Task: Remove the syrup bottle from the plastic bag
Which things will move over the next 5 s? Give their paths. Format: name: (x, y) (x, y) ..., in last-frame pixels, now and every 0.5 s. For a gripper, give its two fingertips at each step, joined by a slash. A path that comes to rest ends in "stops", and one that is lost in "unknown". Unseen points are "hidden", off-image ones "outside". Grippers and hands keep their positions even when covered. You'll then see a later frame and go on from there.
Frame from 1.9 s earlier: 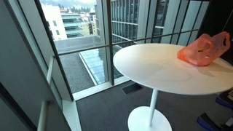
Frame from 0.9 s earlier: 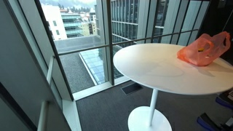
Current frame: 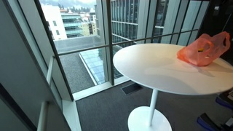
robot gripper: (216, 12)/(230, 13) (215, 16)/(230, 16) (214, 19)/(229, 20) (213, 27)/(228, 28) (213, 34)/(227, 35) (216, 38)/(229, 39) (216, 40)/(228, 42) (212, 42)/(224, 43) (208, 42)/(222, 43) (204, 43)/(218, 44) (202, 45)/(215, 46)

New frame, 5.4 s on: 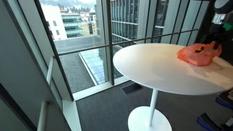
robot gripper: (201, 48)/(215, 49) (201, 50)/(215, 52) (199, 51)/(212, 53) (197, 49)/(209, 51) (197, 48)/(207, 49) (195, 48)/(206, 48) (194, 49)/(205, 49) (194, 50)/(205, 51) (194, 51)/(205, 52) (195, 50)/(206, 51) (196, 49)/(205, 51)

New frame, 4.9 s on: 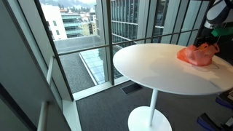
syrup bottle with yellow cap: (198, 57) (199, 56) (202, 52) (205, 46) (204, 41) (199, 37) (194, 38) (192, 41) (190, 44) (184, 51) (179, 57)
orange plastic bag: (198, 55) (198, 55) (199, 54) (201, 53) (201, 53) (201, 53) (201, 53) stops
robot gripper: (196, 49)/(205, 51) (198, 49)/(204, 50) (201, 45)/(208, 47) (204, 39)/(211, 41) (204, 34)/(211, 35) (199, 30)/(206, 31) (195, 31)/(201, 30) (193, 35)/(198, 33) (191, 37)/(196, 36) (185, 45)/(189, 43) (179, 52)/(183, 49)

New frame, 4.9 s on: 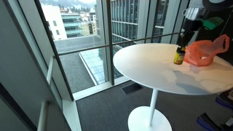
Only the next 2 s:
syrup bottle with yellow cap: (179, 56) (176, 60) (175, 62) stops
robot gripper: (180, 50)/(183, 48) (177, 55)/(180, 53) (172, 56)/(180, 51) (175, 51)/(184, 47) (179, 45)/(187, 42)

